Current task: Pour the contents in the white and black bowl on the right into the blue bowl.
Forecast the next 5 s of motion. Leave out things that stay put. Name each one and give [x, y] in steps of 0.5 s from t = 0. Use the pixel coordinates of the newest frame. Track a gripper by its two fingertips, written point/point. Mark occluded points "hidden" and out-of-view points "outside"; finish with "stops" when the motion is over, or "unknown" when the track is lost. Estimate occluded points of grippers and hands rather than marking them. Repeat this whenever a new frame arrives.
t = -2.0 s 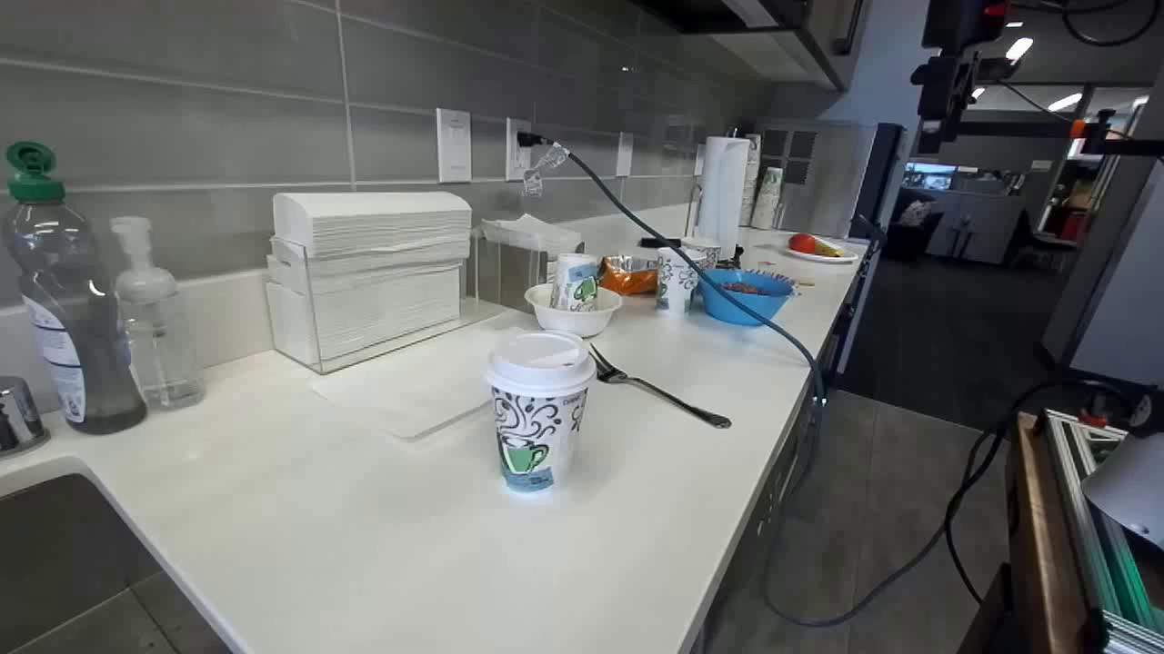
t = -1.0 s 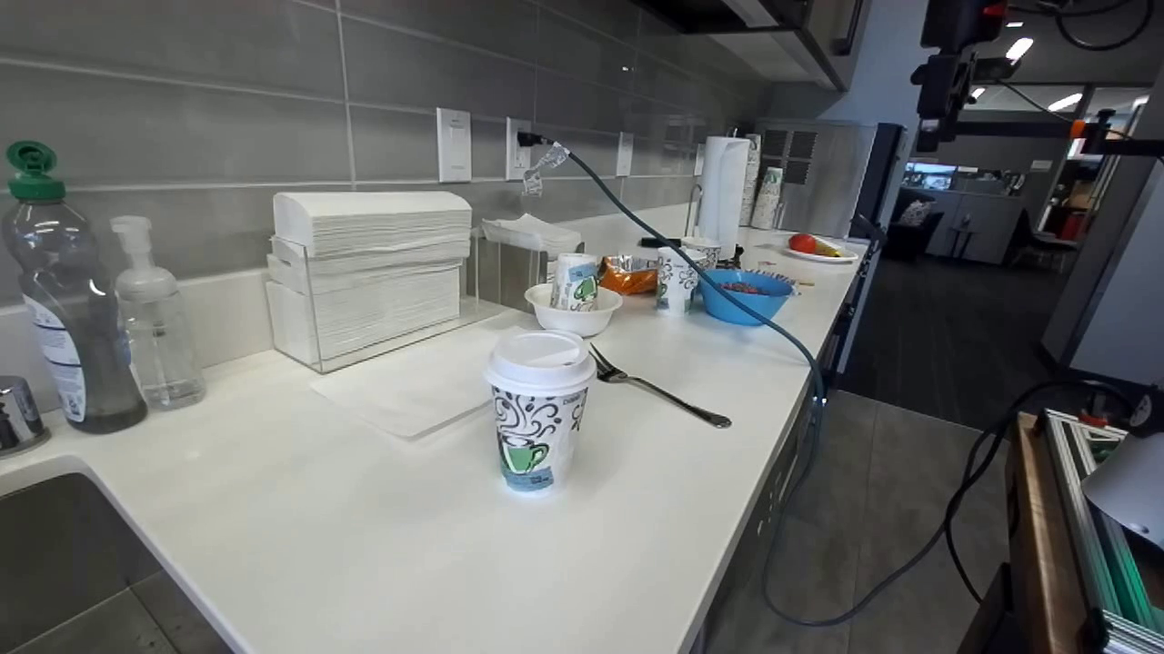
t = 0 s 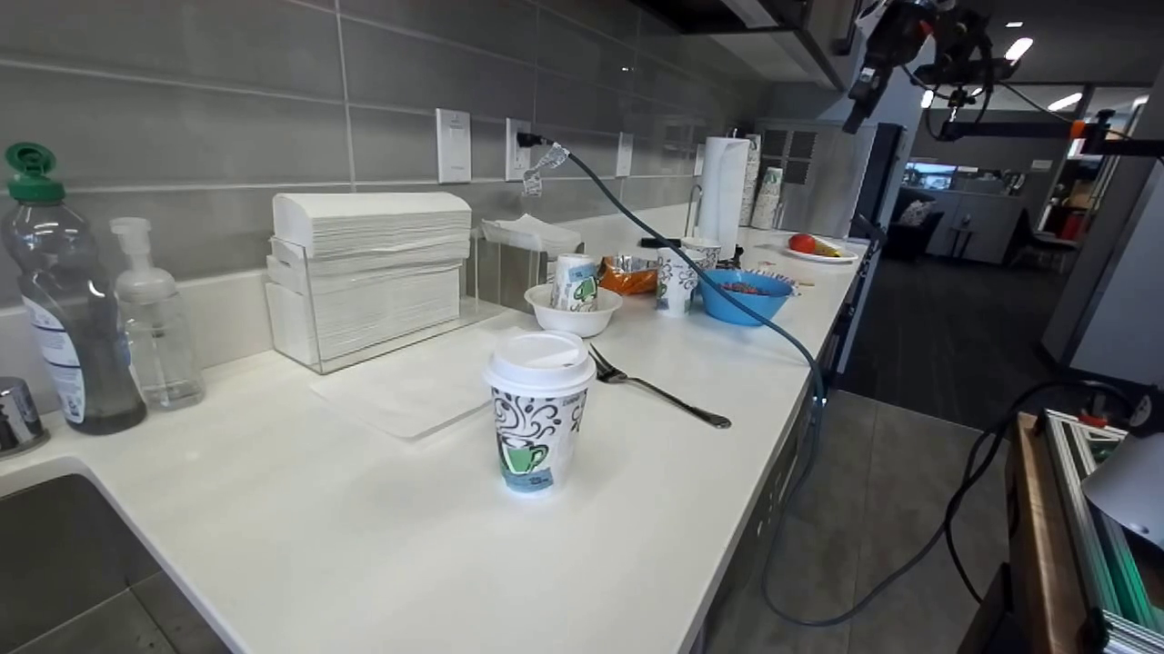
gripper: [849, 133]/[855, 103] [834, 173]/[839, 136] [829, 178]/[834, 142] [813, 182]/[823, 147] [786, 212]/[793, 182] [779, 234]/[779, 206] [787, 240]/[782, 213] [784, 247]/[775, 222] [779, 261]/[769, 238] [785, 266]/[773, 246] [784, 274]/[772, 254]

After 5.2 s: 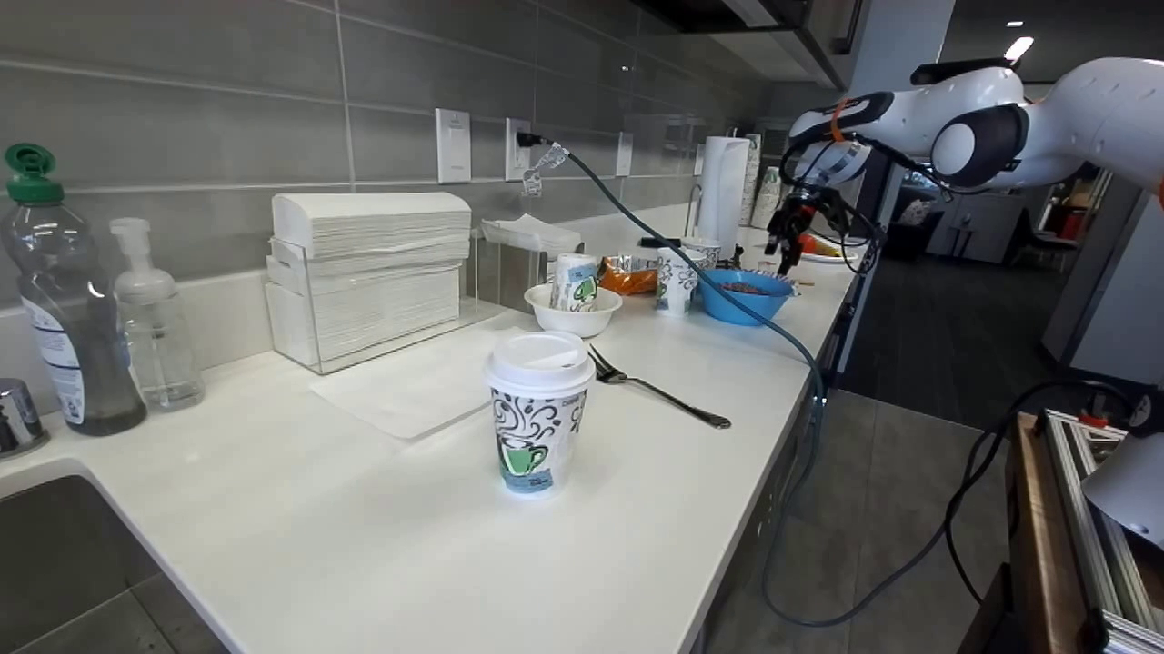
gripper: [783, 276]/[771, 257] [777, 285]/[767, 265] [772, 282]/[765, 266] [768, 274]/[766, 267] [766, 270]/[766, 270] [774, 254]/[774, 253] [783, 249]/[783, 248] [783, 257]/[783, 257] [772, 261]/[772, 261] [762, 268]/[760, 262] [768, 277]/[758, 257]

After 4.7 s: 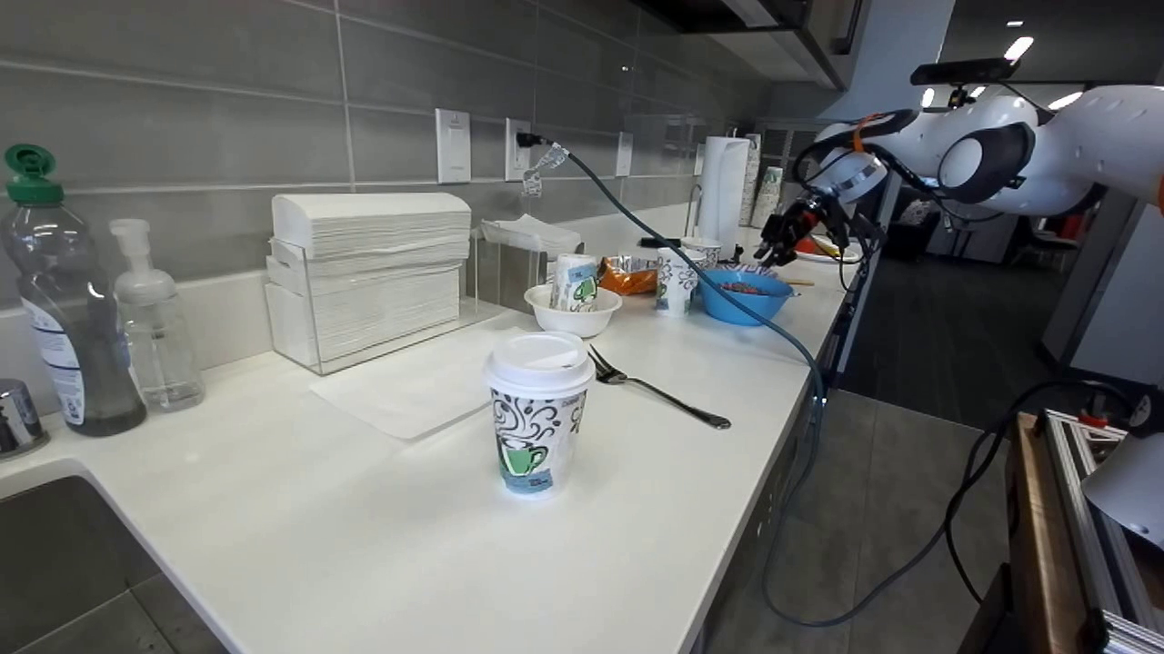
patterned paper bowl: [744, 276] [744, 278] [744, 278] [744, 278] [744, 278] [744, 277] [744, 272] [740, 267] [741, 259] stops

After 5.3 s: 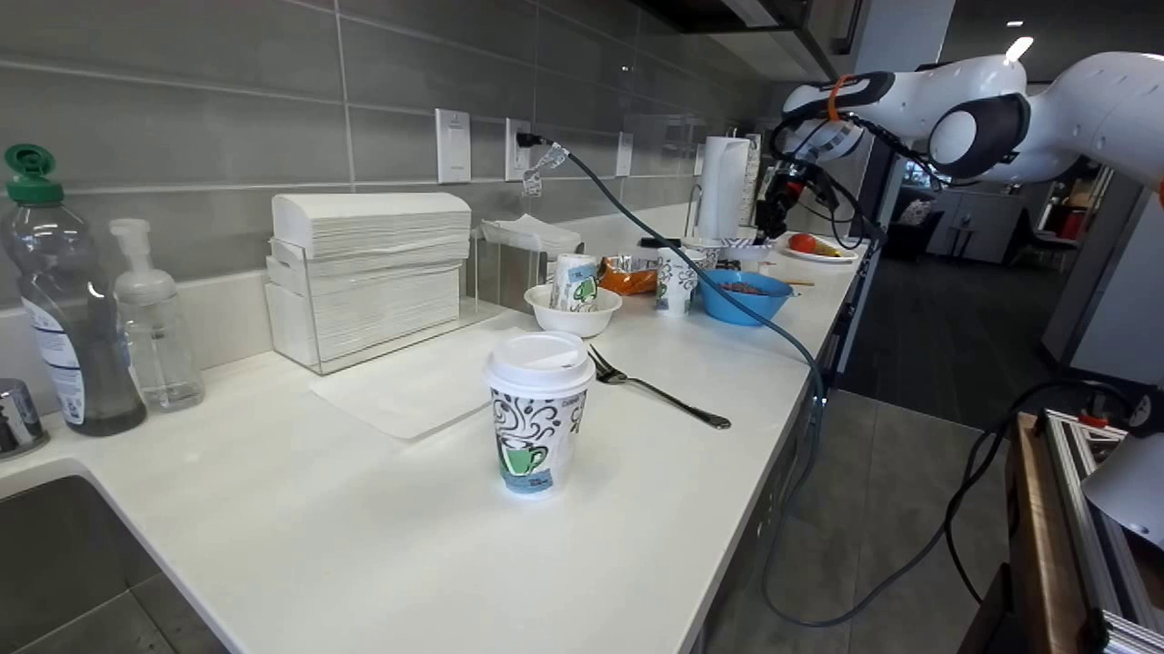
patterned paper bowl: [737, 253] [738, 258] [740, 263] [734, 269] [732, 273] [747, 274] [774, 277] [782, 268] [774, 250] [755, 241] [752, 243]
colourful cereal pieces: hidden hidden [738, 263] [735, 265] hidden hidden [770, 275] [778, 268] [772, 248] [753, 240] [749, 243]
gripper: [759, 250]/[759, 250] [755, 253]/[755, 253] [757, 260]/[757, 260] [741, 267]/[741, 267] [741, 273]/[741, 273] [755, 278]/[755, 278] [782, 276]/[782, 276] [793, 270]/[793, 270] [783, 250]/[783, 249] [765, 238]/[765, 238] [766, 242]/[765, 242]

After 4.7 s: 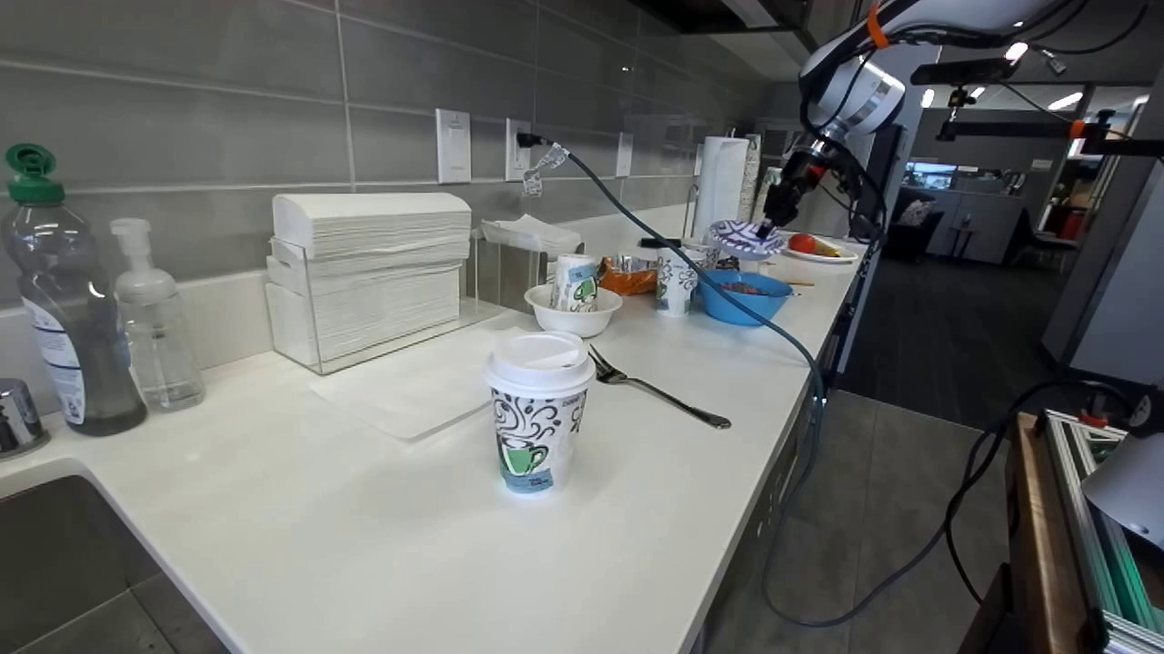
patterned paper bowl: [748, 242] [756, 243] [765, 242] [769, 237] [769, 233] [764, 233] [764, 231] [770, 232] [777, 231] [786, 226] [788, 225]
colourful cereal pieces: [746, 242] [753, 245] [759, 244] [764, 240] [764, 238] [755, 240] [755, 241] [761, 245] [768, 247] stops
gripper: [762, 240]/[762, 239] [772, 241]/[772, 241] [782, 235]/[782, 235] [787, 228]/[786, 228] [788, 219]/[787, 219] [782, 216]/[781, 216] [781, 211]/[781, 211] [787, 210]/[786, 210] [796, 207]/[796, 208] [804, 198]/[803, 198] [804, 198]/[803, 198]

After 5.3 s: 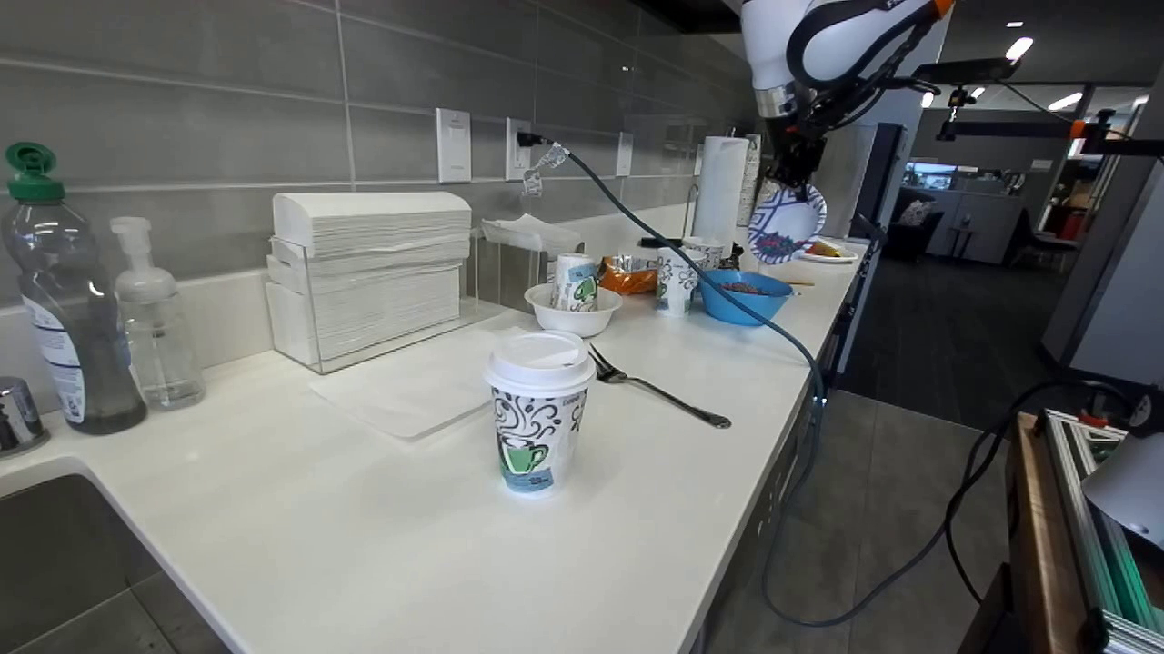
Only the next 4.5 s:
patterned paper bowl: [788, 225] [794, 208] [801, 201] [792, 199] [774, 199] [780, 187] [789, 176] [786, 166] [772, 182] [768, 204]
colourful cereal pieces: [775, 245] [782, 235] [787, 235] [774, 253] [748, 289] stops
gripper: [804, 197]/[803, 198] [810, 179]/[809, 180] [821, 168]/[820, 169] [807, 165]/[806, 166] [786, 169]/[786, 169] [789, 149]/[789, 150] [797, 139]/[797, 140] [792, 123]/[791, 124] [777, 144]/[776, 145] [785, 175]/[784, 175]

